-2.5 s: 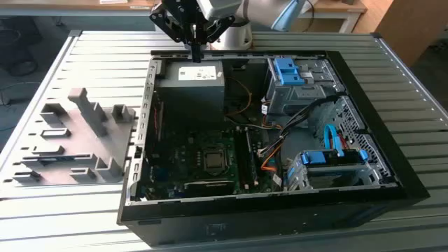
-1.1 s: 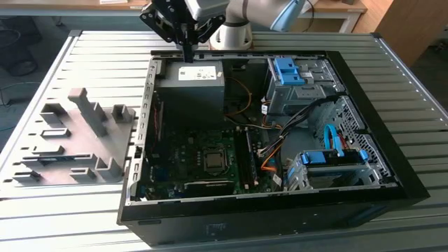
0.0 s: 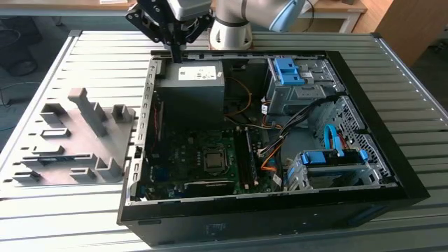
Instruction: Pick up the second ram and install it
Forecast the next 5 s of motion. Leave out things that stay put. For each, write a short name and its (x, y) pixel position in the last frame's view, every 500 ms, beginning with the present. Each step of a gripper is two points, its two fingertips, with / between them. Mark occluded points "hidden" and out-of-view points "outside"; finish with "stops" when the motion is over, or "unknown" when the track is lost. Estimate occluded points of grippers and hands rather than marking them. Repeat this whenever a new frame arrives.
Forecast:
gripper: (177, 60)/(177, 60) (174, 60)/(174, 60) (171, 60)/(171, 60) (166, 60)/(166, 60) (160, 61)/(160, 61) (152, 61)/(152, 61) (145, 61)/(145, 61) (139, 61)/(139, 61) (134, 61)/(134, 61) (130, 62)/(129, 62) (126, 62)/(126, 62)

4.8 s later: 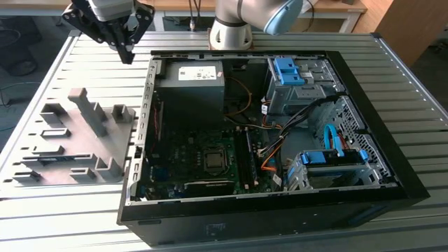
gripper: (127, 62)/(127, 62) (124, 62)/(124, 62) (120, 62)/(120, 62) (115, 63)/(115, 63) (111, 64)/(111, 64) (107, 66)/(107, 66) (104, 67)/(104, 67) (102, 68)/(102, 68) (100, 69)/(99, 69) (97, 70)/(96, 70) (94, 73)/(94, 73)

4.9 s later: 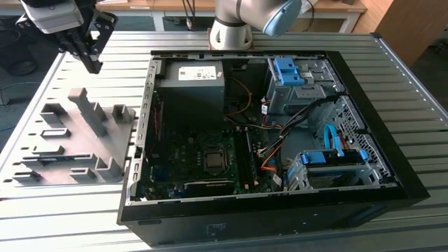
gripper: (94, 72)/(94, 72) (92, 75)/(92, 75) (89, 79)/(89, 79) (85, 83)/(85, 83) (82, 87)/(82, 87) (78, 90)/(78, 90) (75, 94)/(74, 94) (70, 97)/(70, 97) (63, 100)/(63, 100) (51, 103)/(51, 103) (47, 107)/(47, 107)

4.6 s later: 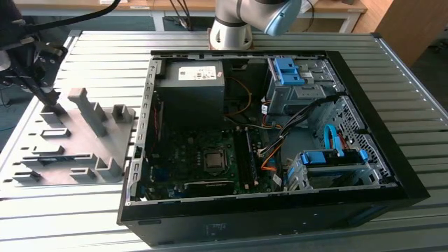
gripper: (50, 104)/(50, 104) (46, 108)/(46, 108) (44, 112)/(44, 112) (45, 116)/(45, 116) (46, 119)/(46, 119) (47, 122)/(47, 122) (48, 125)/(48, 125) (49, 127)/(49, 127) (49, 129)/(49, 129) (50, 131)/(50, 131) (51, 133)/(51, 133)

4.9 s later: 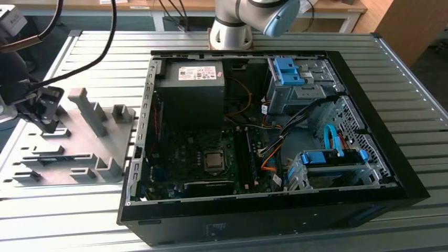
gripper: (51, 133)/(51, 133) (52, 135)/(52, 135) (53, 137)/(52, 137) (52, 140)/(52, 140) (50, 142)/(50, 142) (49, 144)/(49, 144) (48, 146)/(48, 146) (47, 148)/(47, 148) (50, 151)/(50, 151) (53, 152)/(53, 152) (56, 152)/(56, 152)

